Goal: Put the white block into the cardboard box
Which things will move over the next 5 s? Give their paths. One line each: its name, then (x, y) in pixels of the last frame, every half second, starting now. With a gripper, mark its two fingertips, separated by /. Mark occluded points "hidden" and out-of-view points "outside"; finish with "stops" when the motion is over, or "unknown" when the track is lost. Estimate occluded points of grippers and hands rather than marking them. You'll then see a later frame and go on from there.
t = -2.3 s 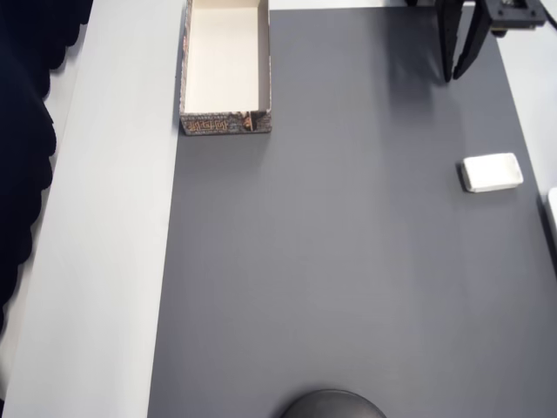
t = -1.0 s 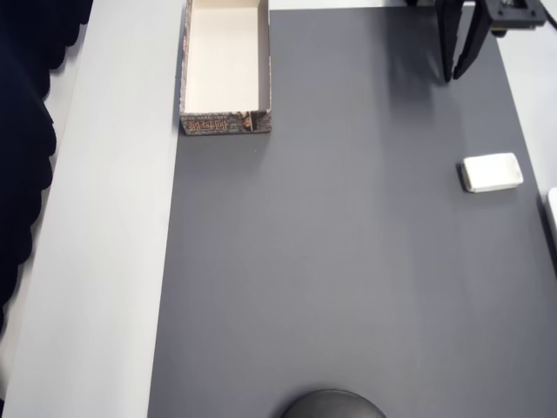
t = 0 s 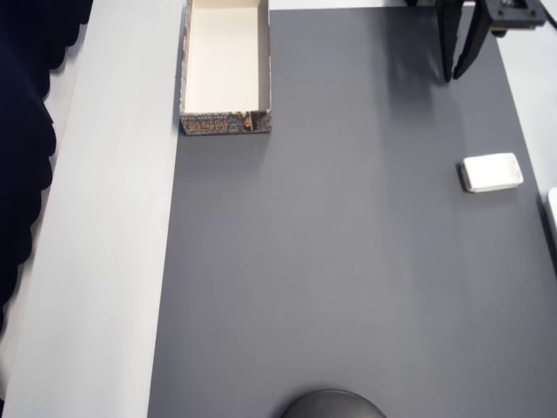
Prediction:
black robot gripper: (447, 81)/(455, 78) (447, 81)/(455, 78) (447, 81)/(455, 78) (447, 81)/(455, 78) (447, 81)/(455, 78) (447, 81)/(455, 78) (447, 81)/(455, 78) (448, 77)/(455, 75) (448, 67)/(456, 65) (453, 67)/(461, 66) (468, 87)/(476, 86)

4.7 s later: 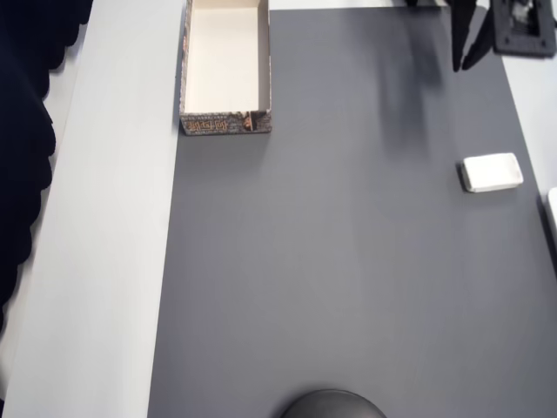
black robot gripper: (456, 71)/(464, 69) (476, 98)/(485, 97) (487, 134)/(496, 133) (494, 153)/(501, 151) (496, 156)/(502, 153) (501, 159)/(506, 156) (508, 162)/(510, 157) (512, 163)/(512, 154) (511, 162)/(510, 148) (509, 161)/(501, 126) (506, 166)/(494, 115)

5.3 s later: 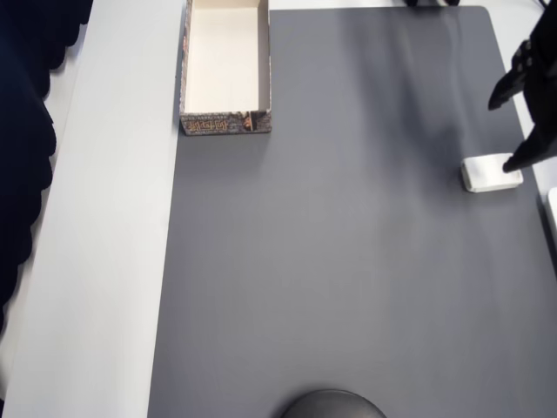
white block: (492, 172) (492, 172) (492, 172) (492, 172) (492, 172) (493, 170) (495, 168) (506, 122) (481, 89) (422, 67) (351, 46)
black robot gripper: (505, 170)/(490, 108) (497, 180)/(485, 121) (490, 189)/(480, 135) (486, 193)/(478, 146) (486, 193)/(480, 157) (486, 189)/(483, 154) (486, 185)/(486, 152) (497, 139)/(501, 106) (469, 103)/(484, 75) (404, 75)/(431, 58) (333, 48)/(367, 44)

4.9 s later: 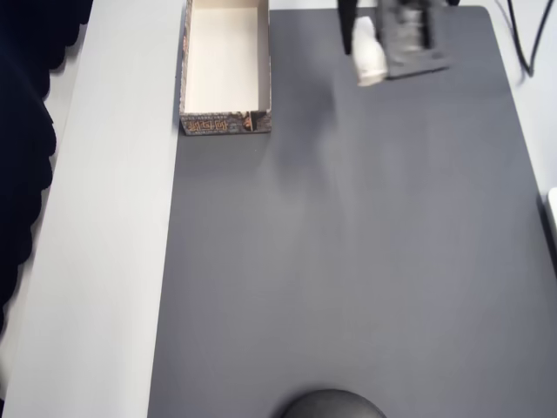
white block: (369, 51) (309, 34) (266, 27) (233, 28) (226, 41) (227, 58) (228, 66) stops
black robot gripper: (348, 54)/(384, 47) (292, 36)/(326, 35) (248, 28)/(282, 30) (216, 29)/(249, 32) (208, 41)/(241, 44) (210, 57)/(242, 59) (211, 65)/(243, 66) (211, 66)/(244, 66) (211, 66)/(250, 64) (209, 54)/(257, 53) (223, 29)/(264, 31)

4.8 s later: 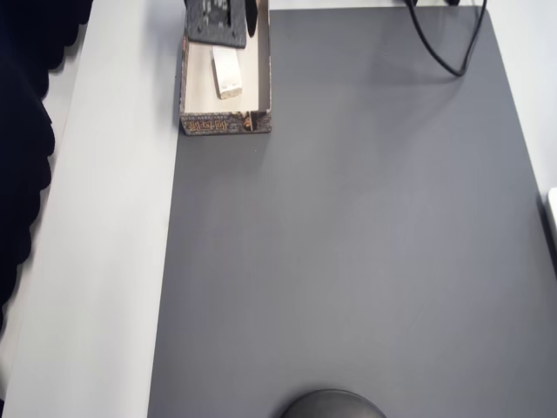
black robot gripper: (205, 34)/(252, 36) (259, 18)/(289, 21) (341, 35)/(363, 36) (424, 52)/(437, 50) (471, 54)/(479, 50) (453, 69)/(460, 65) (448, 82)/(456, 78) stops

